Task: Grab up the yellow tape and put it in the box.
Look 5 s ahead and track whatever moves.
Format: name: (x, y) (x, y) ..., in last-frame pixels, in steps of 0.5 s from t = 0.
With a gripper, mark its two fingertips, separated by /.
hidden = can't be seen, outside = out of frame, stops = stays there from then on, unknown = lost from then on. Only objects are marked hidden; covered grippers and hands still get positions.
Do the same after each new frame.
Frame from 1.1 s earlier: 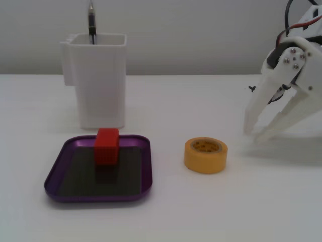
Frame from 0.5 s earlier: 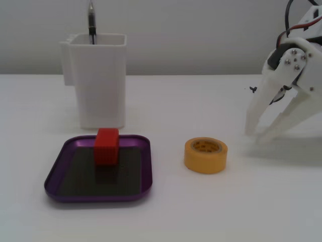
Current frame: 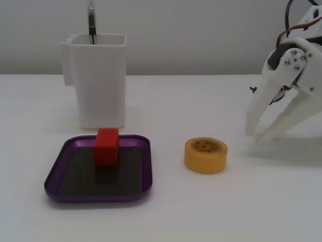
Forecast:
yellow tape roll: (206, 155) (206, 155) (206, 155) (206, 155) (206, 155) (206, 155) (206, 155) (206, 155) (208, 155) (210, 134) (163, 63)
white robot gripper: (249, 136)/(258, 144) (250, 136)/(258, 144) (250, 136)/(257, 144) (251, 136)/(257, 144) (251, 136)/(257, 144) (242, 116)/(254, 126) (224, 87)/(248, 98) (212, 136)/(247, 131) (207, 153)/(238, 149) (217, 135)/(233, 140) (172, 63)/(187, 79)

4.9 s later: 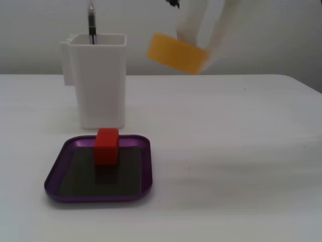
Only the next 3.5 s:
yellow tape roll: (178, 53) (102, 99) (106, 165) (99, 176) (93, 176) stops
white robot gripper: (187, 53)/(201, 70) (114, 101)/(132, 114) (115, 166)/(135, 173) (101, 177)/(126, 183) (73, 165)/(122, 170) outside outside (251, 122)/(297, 112)

